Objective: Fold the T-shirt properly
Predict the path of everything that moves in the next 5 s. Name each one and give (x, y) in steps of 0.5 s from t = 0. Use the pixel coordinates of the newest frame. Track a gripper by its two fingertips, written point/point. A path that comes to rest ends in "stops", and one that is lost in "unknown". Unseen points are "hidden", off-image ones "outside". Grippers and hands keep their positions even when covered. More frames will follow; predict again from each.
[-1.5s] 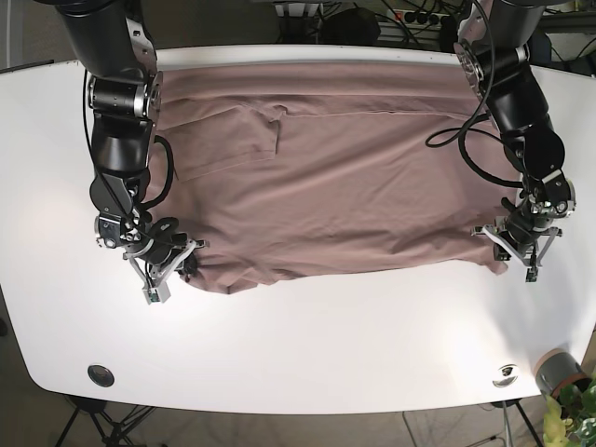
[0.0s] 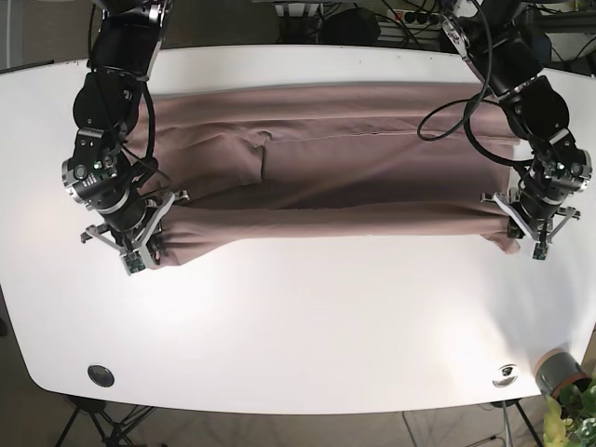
dusty pink T-shirt: (324, 165) (320, 155) (317, 144) (315, 142) (315, 142) (315, 142) (312, 142) (306, 139) stops
robot's left gripper: (513, 237)/(512, 237) (515, 201)/(514, 200) (508, 164)/(507, 164) (515, 152)/(496, 146) (526, 179)/(496, 171) (506, 147)/(482, 139) (507, 145)/(484, 137) (505, 152)/(482, 145) (506, 153)/(483, 145) stops
robot's right gripper: (156, 247)/(154, 248) (158, 215)/(156, 215) (153, 184)/(150, 185) (168, 164)/(139, 170) (184, 189)/(141, 197) (192, 177)/(154, 182) (177, 169)/(175, 170) (161, 148)/(157, 149) (160, 135)/(147, 136) (160, 136)/(123, 138) (209, 144)/(189, 149)

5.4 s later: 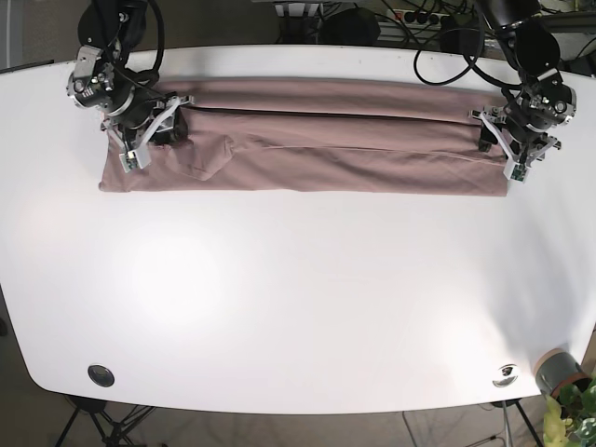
dusty pink T-shirt: (304, 137) (304, 139) (304, 153) (304, 168) (304, 180) (304, 180) (304, 180) (304, 180) (305, 179) (281, 180) (261, 182)
robot's left gripper: (508, 157)/(485, 149) (504, 158)/(481, 150) (500, 174)/(478, 168) (524, 185)/(492, 179) (538, 183)/(505, 183) (520, 166)/(489, 169) (505, 172)/(475, 176) (474, 183)/(469, 184) (489, 190)/(487, 190) (400, 186)/(398, 185) (336, 204)/(334, 204)
robot's right gripper: (181, 138)/(165, 140) (165, 137)/(149, 139) (162, 177)/(148, 177) (153, 192)/(139, 192) (154, 192)/(140, 192) (154, 192)/(140, 192) (154, 192)/(141, 192) (157, 193)/(143, 192) stops

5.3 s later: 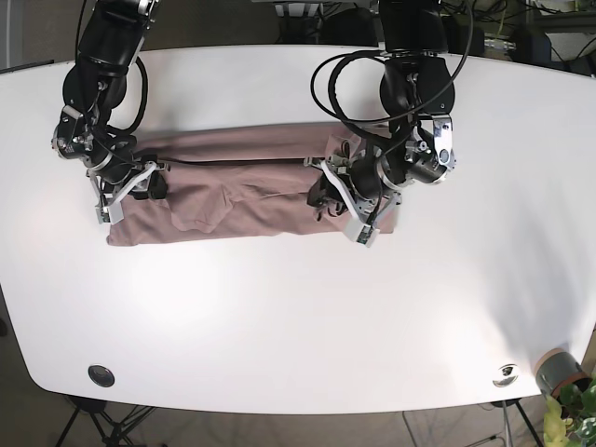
robot's left gripper: (323, 210)/(316, 208) (298, 212)/(270, 199) (327, 221)/(297, 201) (331, 190)/(327, 188) (318, 208)/(314, 206) (310, 244)/(307, 243) (330, 226)/(326, 224) (356, 183)/(353, 181) (378, 177)/(375, 175) stops
robot's right gripper: (161, 193)/(147, 193) (161, 194)/(147, 193) (161, 194)/(147, 193) (164, 195)/(151, 194) (165, 195)/(151, 194) (165, 195)/(151, 194) (169, 220)/(134, 221) (131, 239)/(97, 236) (116, 227)/(92, 216) (114, 200)/(92, 188) (152, 200)/(128, 192)

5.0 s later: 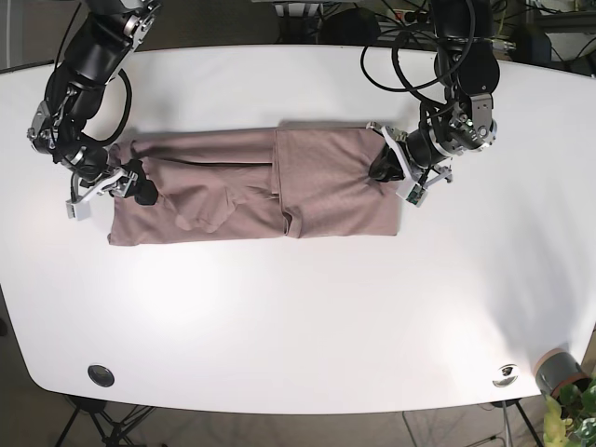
dusty pink T-shirt: (257, 184) (261, 183) (249, 183) (237, 196) (246, 202) stops
robot's left gripper: (380, 180)/(377, 178) (383, 180)/(380, 178) (375, 180)/(372, 179) (340, 201)/(337, 200) (302, 202)/(299, 200) (296, 199)/(293, 198) (296, 200)/(293, 198) (335, 239)/(332, 238) (409, 217)/(406, 215) (420, 216)/(416, 214) (419, 212)/(416, 210)
robot's right gripper: (152, 200)/(128, 192) (147, 194)/(144, 193) (126, 202)/(123, 202) (148, 210)/(145, 210) (214, 215)/(211, 215) (263, 226)/(257, 228) (292, 212)/(254, 232) (251, 209)/(214, 222) (317, 169)/(297, 181) (280, 209)/(257, 217) (274, 197)/(252, 202)

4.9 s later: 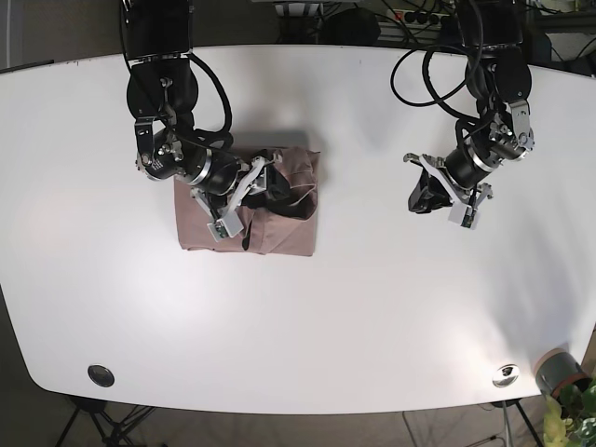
robot's left gripper: (419, 212)/(416, 211) (419, 205)/(416, 204) (419, 206)/(416, 204) (420, 207)/(417, 206) (419, 206)/(416, 205) (422, 209)/(419, 208) (414, 233)/(410, 231) (360, 232)/(352, 227) (393, 180)/(384, 177) (426, 98)/(423, 97) (431, 19)/(428, 18)
robot's right gripper: (283, 196)/(261, 203) (274, 220)/(253, 223) (347, 255)/(325, 260) (305, 220)/(282, 228) (301, 229)/(279, 234) (332, 230)/(312, 232) (288, 242)/(265, 247) (226, 206)/(202, 212) (165, 166)/(140, 171) (155, 101)/(131, 104) (179, 13)/(155, 18)

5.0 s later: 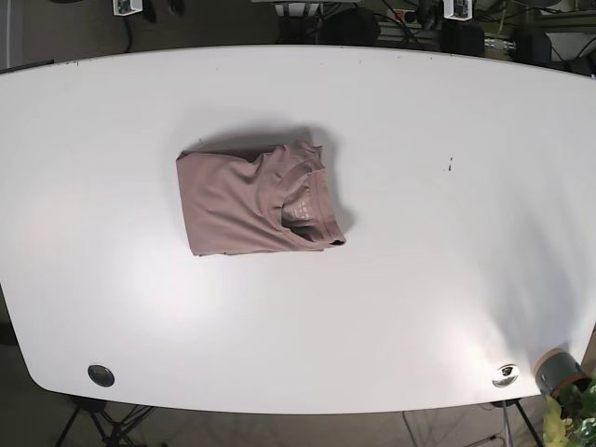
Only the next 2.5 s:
robot's left gripper: (431, 19)/(428, 18) outside (411, 9)/(410, 9) (405, 17)/(405, 17) (402, 25)/(401, 25) (402, 26)/(401, 26)
robot's right gripper: (179, 13)/(155, 18) outside (203, 3)/(183, 5) (208, 9)/(189, 12) (205, 28)/(186, 30) (210, 37)/(191, 39)

